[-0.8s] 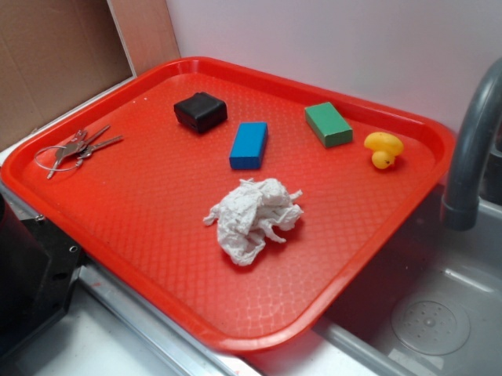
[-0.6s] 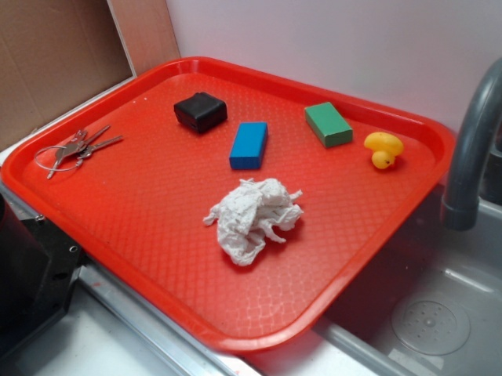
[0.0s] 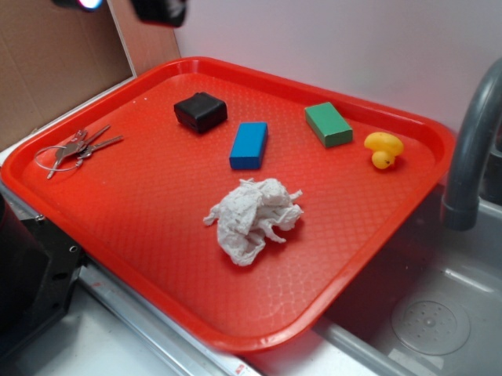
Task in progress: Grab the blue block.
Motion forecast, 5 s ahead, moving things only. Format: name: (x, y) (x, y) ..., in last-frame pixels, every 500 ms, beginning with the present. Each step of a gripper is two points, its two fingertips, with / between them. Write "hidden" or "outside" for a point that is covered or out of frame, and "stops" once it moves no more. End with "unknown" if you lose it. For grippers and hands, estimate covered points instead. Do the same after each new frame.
blue block: (249, 145) (249, 145) (249, 145) (249, 145) (254, 144) (214, 137) (185, 146) (173, 150) (173, 150) (177, 148) (184, 146)
black robot gripper: (85, 5)/(155, 17) (150, 74)/(222, 71) (175, 101)/(247, 103) (202, 128)/(271, 130) (223, 145)/(286, 148) (182, 119)/(229, 127) (118, 46)/(152, 41) (99, 41)/(135, 28) (114, 99)/(165, 72) (134, 137)/(190, 107) (159, 161)/(213, 136)

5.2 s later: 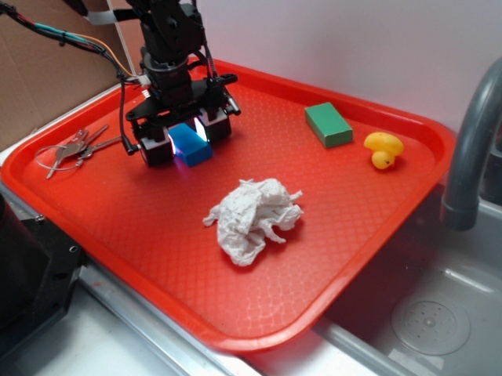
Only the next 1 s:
blue block: (188, 144) (150, 87) (133, 35)
black robot gripper: (163, 159)/(212, 136) (119, 93)/(179, 83) (104, 38)/(166, 30)

